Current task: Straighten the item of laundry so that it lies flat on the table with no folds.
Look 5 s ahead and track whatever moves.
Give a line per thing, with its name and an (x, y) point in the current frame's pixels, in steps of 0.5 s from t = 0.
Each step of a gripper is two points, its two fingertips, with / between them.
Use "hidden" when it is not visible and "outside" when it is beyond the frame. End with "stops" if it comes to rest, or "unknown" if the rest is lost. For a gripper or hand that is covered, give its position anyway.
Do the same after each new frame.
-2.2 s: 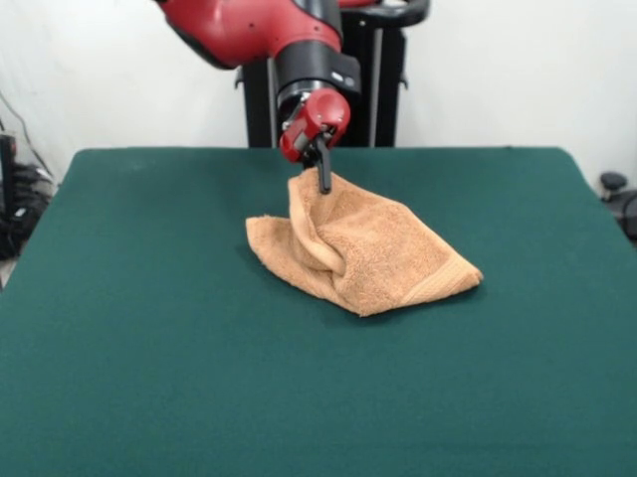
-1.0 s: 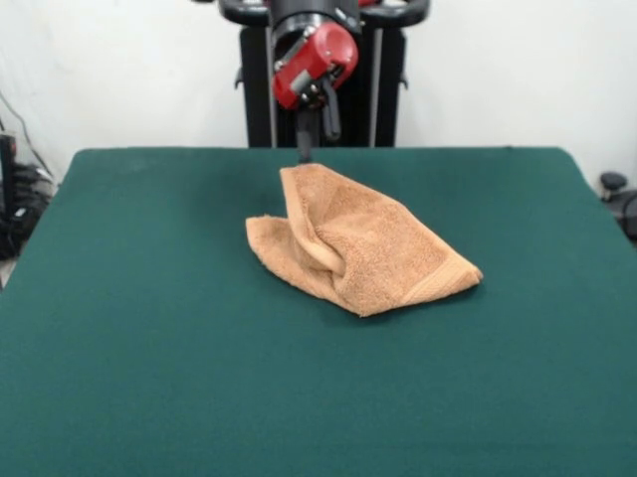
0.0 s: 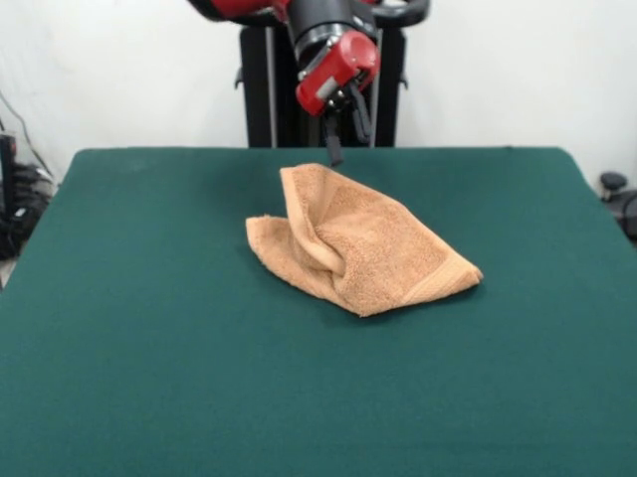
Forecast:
gripper: (360, 140)/(341, 158) (351, 133)/(331, 152) (355, 141)/(336, 157) (342, 139)/(325, 153) (321, 149)/(306, 162) (311, 151)/(297, 164) (321, 152)/(306, 165) (321, 146)/(305, 160) (313, 150)/(297, 164) (314, 165)/(299, 178) (316, 180)/(302, 192)

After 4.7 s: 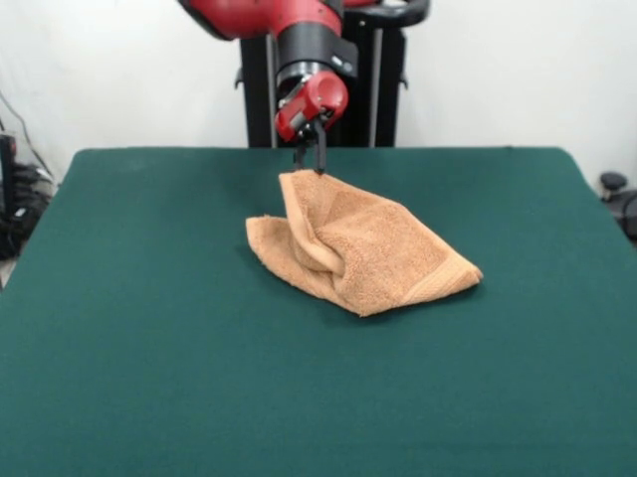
gripper: (315, 173)/(300, 185) (319, 182)/(305, 193) (313, 182)/(300, 193) (309, 175)/(295, 188) (310, 160)/(294, 177) (318, 158)/(301, 177) (320, 163)/(303, 182) (316, 177)/(298, 196) (315, 175)/(298, 195) (316, 175)/(298, 195) (311, 184)/(311, 184)

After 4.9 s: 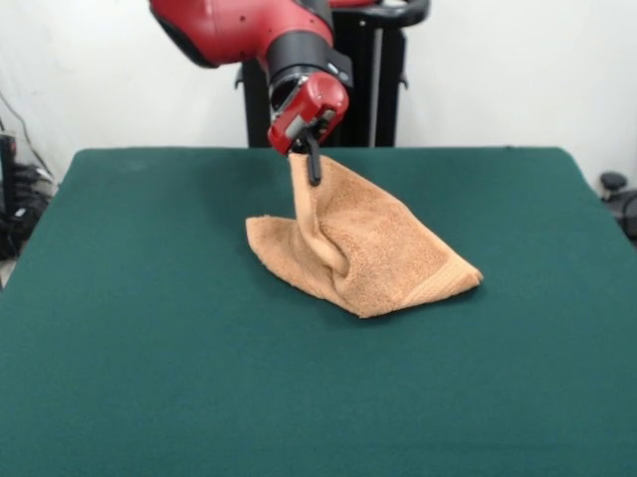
orange towel: (359, 243) (359, 243) (361, 236) (362, 207) (348, 188) (348, 181) (329, 174) (323, 175) (325, 178) stops
gripper: (310, 184)/(310, 184) (311, 184)/(311, 184) (317, 157)/(317, 157) (312, 118)/(312, 118) (295, 94)/(295, 94) (308, 89)/(308, 89) (260, 100)/(260, 100) (258, 107)/(258, 107) (266, 109)/(266, 109) stops

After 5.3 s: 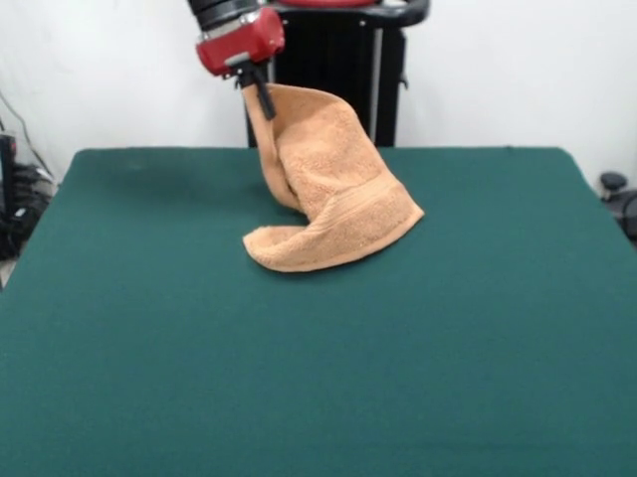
orange towel: (325, 183) (325, 191) (327, 197) (314, 198) (254, 183) (206, 167) (186, 160) (184, 179) (179, 201) (173, 209) (169, 209)
gripper: (266, 120)/(266, 120) (265, 139)/(265, 139) (271, 149)/(271, 149) (267, 160)/(267, 160) (182, 132)/(182, 132) (112, 70)/(112, 70) (107, 60)/(107, 60) (108, 89)/(108, 89) (103, 135)/(103, 135) (94, 156)/(94, 156) (89, 158)/(89, 158)

